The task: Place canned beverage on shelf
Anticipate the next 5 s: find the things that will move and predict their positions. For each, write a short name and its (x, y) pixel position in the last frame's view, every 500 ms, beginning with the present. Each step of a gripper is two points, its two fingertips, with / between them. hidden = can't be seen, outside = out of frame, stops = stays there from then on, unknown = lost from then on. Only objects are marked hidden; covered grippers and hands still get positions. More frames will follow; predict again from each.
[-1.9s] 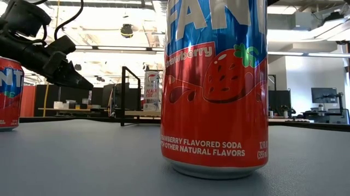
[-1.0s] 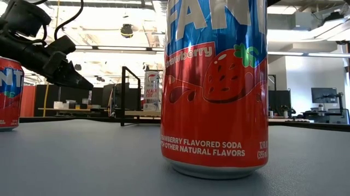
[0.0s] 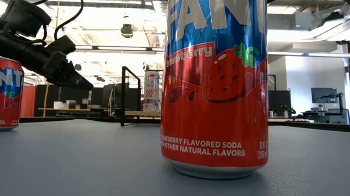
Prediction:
robot's right gripper: (202, 77)/(206, 79) (200, 77)/(207, 80) (196, 70)/(202, 72) (203, 74)/(205, 74) (205, 75)/(207, 76) (206, 79)/(208, 80) (204, 78)/(209, 80) (201, 77)/(208, 79) (197, 68)/(202, 70) (202, 71)/(205, 73) (202, 78)/(204, 79)

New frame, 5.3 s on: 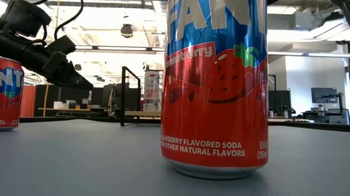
robot's right gripper: (201, 82)/(204, 83) (206, 84)/(210, 85) (215, 87)/(219, 87) (221, 88)/(225, 88) (222, 88)/(226, 88) (221, 88)/(225, 88) (219, 88)/(223, 88) (217, 84)/(221, 84) (212, 65)/(216, 66) (220, 72)/(223, 72) (225, 85)/(228, 85)

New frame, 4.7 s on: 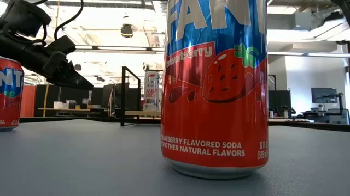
robot's left gripper: (91, 88)/(92, 87) (91, 88)/(92, 87) (91, 88)/(92, 87) (91, 88)/(92, 87) (92, 87)/(92, 87) (94, 83)/(97, 79) (105, 52)/(102, 46) (125, 31)/(120, 26) (161, 35)/(158, 26) (183, 45)/(173, 37) (180, 61)/(175, 60)
robot's right gripper: (224, 81)/(227, 81) (223, 85)/(226, 85) (228, 71)/(231, 72) (236, 28)/(235, 31) (219, 25)/(218, 28) (214, 35)/(214, 35) (213, 55)/(213, 54) (211, 54)/(212, 53) (213, 58)/(213, 57) (214, 63)/(214, 62) (234, 77)/(228, 77)

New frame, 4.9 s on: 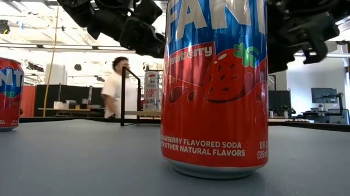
robot's left gripper: (182, 58)/(177, 56) (172, 75)/(167, 75) (179, 94)/(175, 96) (177, 91)/(177, 91) (170, 91)/(170, 91) (168, 55)/(167, 56) (177, 35)/(182, 26) (186, 43)/(191, 31) (196, 55)/(201, 47) (194, 58)/(200, 50) (198, 73)/(204, 67)
robot's right gripper: (235, 78)/(230, 79) (216, 80)/(212, 80) (213, 85)/(209, 84) (209, 92)/(206, 92) (213, 101)/(211, 101) (214, 101)/(212, 101) stops

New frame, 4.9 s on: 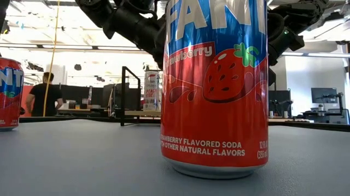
white Celsius Peach Vibe can: hidden hidden hidden hidden hidden (165, 55) (158, 66) (154, 79) (151, 81) (151, 85) (150, 88)
robot's left gripper: (198, 73)/(204, 67) (198, 73)/(202, 69) (197, 68)/(200, 66) (185, 37)/(187, 31) (174, 31)/(176, 26) (166, 37)/(170, 34) (164, 52)/(167, 49) (159, 66)/(161, 64) (156, 70)/(160, 68) (155, 72)/(159, 70) (153, 75)/(157, 73)

